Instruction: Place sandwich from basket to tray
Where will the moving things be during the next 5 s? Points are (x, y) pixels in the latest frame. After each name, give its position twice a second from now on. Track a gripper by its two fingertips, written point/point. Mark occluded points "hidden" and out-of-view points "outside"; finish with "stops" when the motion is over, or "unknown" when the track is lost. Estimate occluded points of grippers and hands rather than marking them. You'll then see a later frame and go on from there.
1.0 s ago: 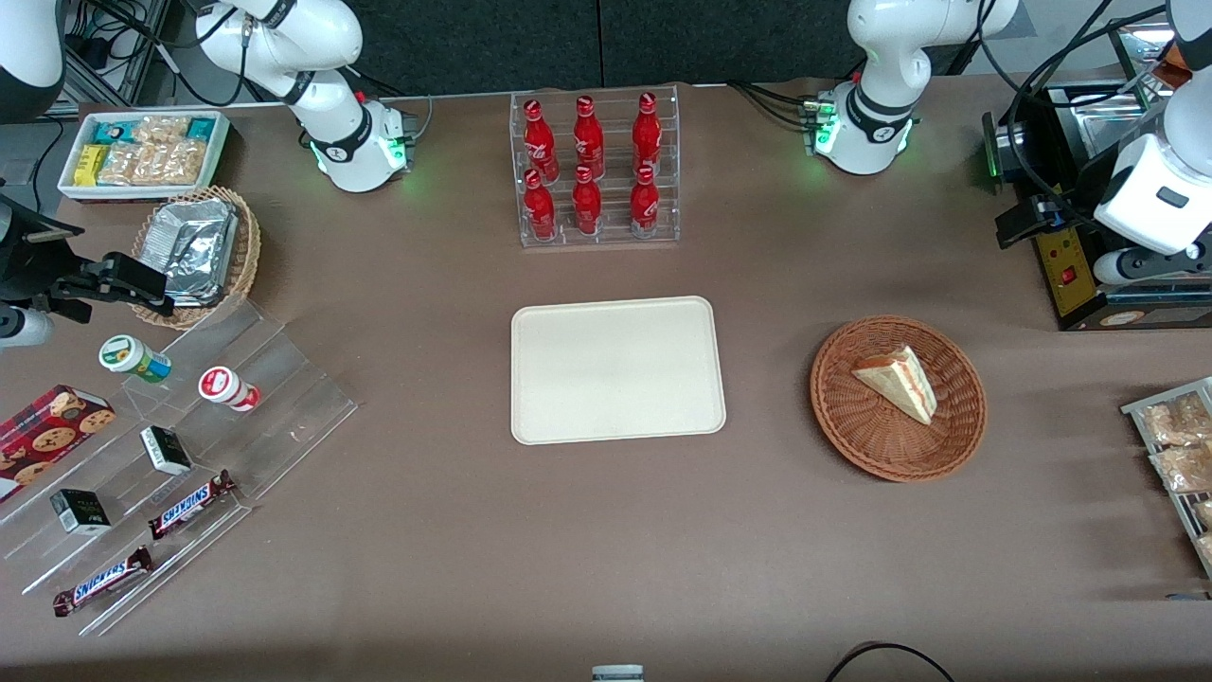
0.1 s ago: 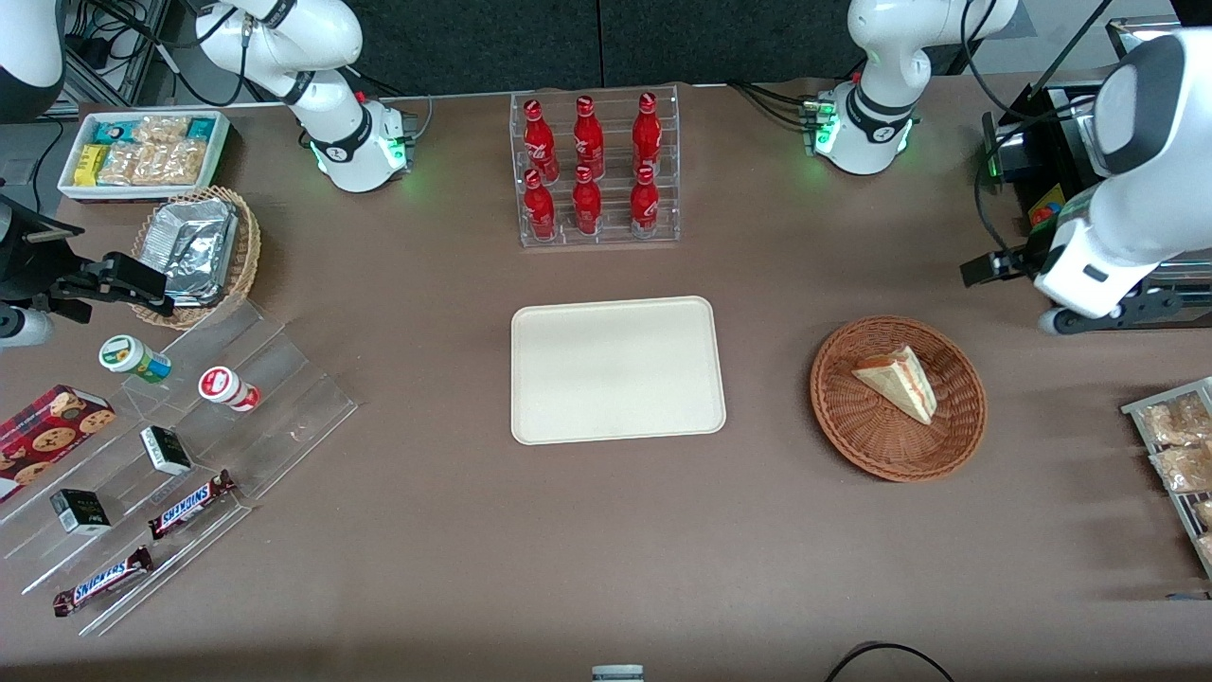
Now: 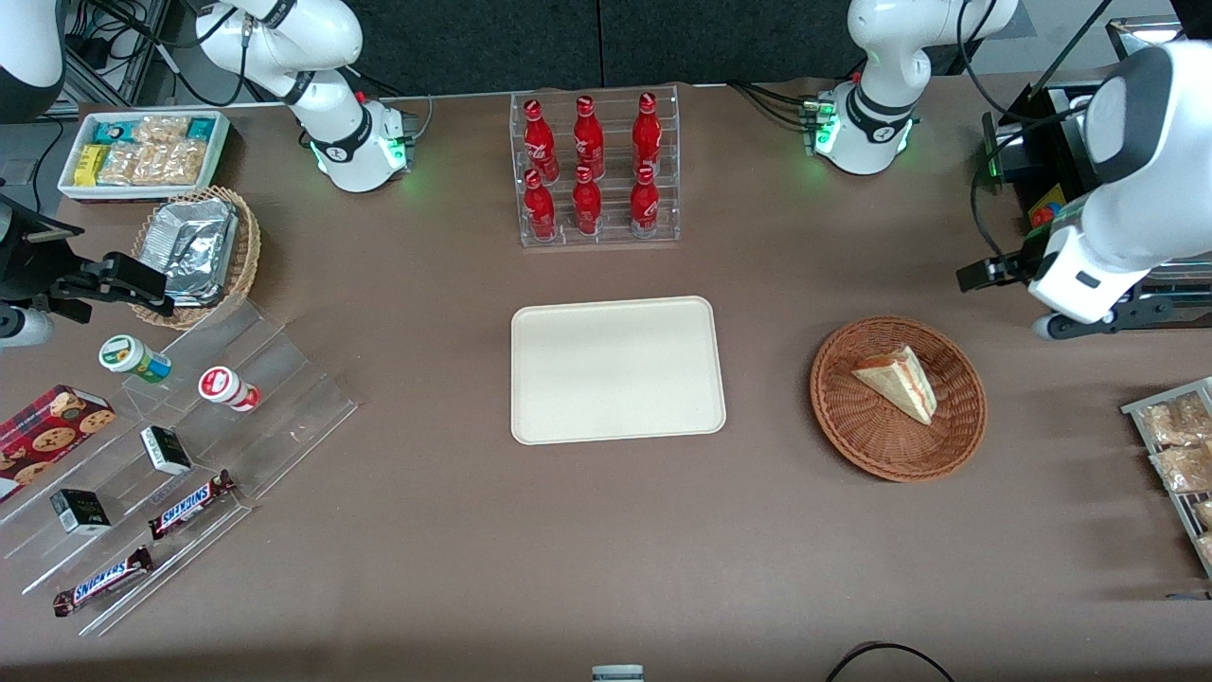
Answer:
triangular sandwich: (900, 381) (900, 381) (900, 381) (900, 381) (900, 381) (900, 381) (900, 381) (890, 382) (873, 385) (814, 382) (718, 373)
gripper: (967, 285)/(1033, 271) (954, 325)/(1010, 303) (938, 366)/(975, 328) (889, 388)/(923, 350) (887, 381)/(924, 345) (886, 382)/(922, 347) (886, 382)/(917, 349) (894, 374)/(905, 362) (895, 370)/(901, 364) (798, 356)/(806, 352) (695, 338)/(704, 335)

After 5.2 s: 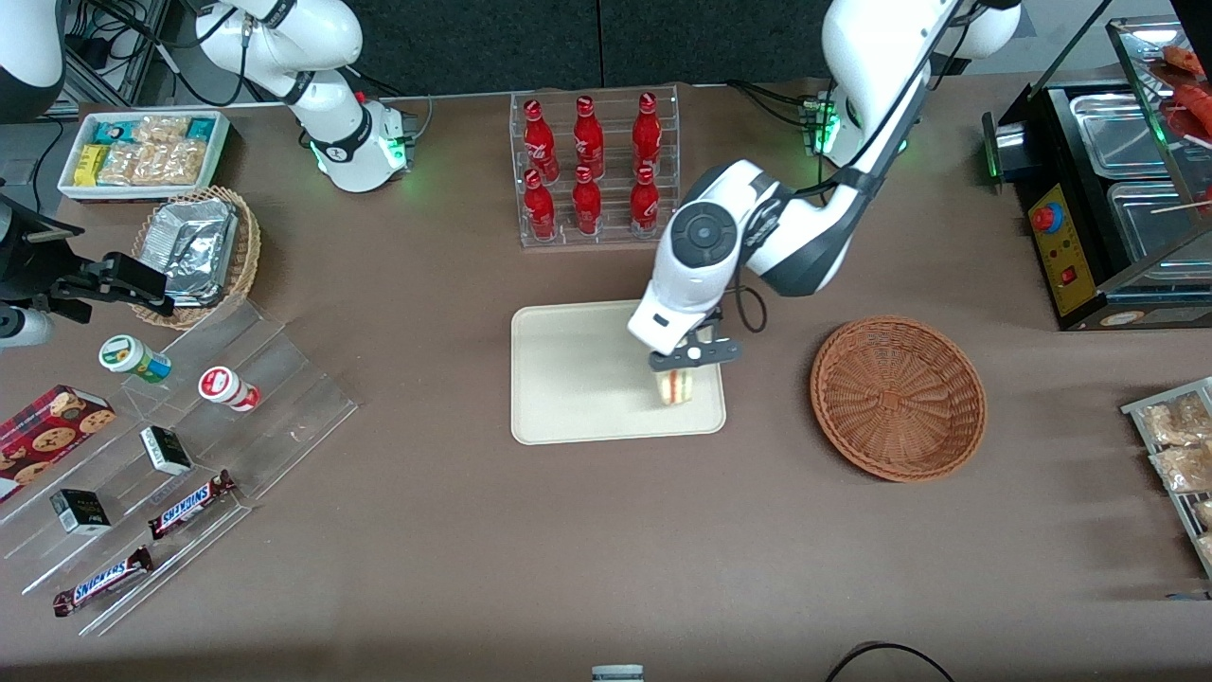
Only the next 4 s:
triangular sandwich: (674, 369) (628, 368) stops
gripper: (669, 336)/(677, 334) (630, 336)/(639, 336) (626, 344)/(635, 344) (620, 345)/(642, 345) (602, 350)/(652, 345) (658, 368)/(713, 353) (740, 390)/(797, 371) (813, 381)/(873, 365) (864, 342)/(928, 333)

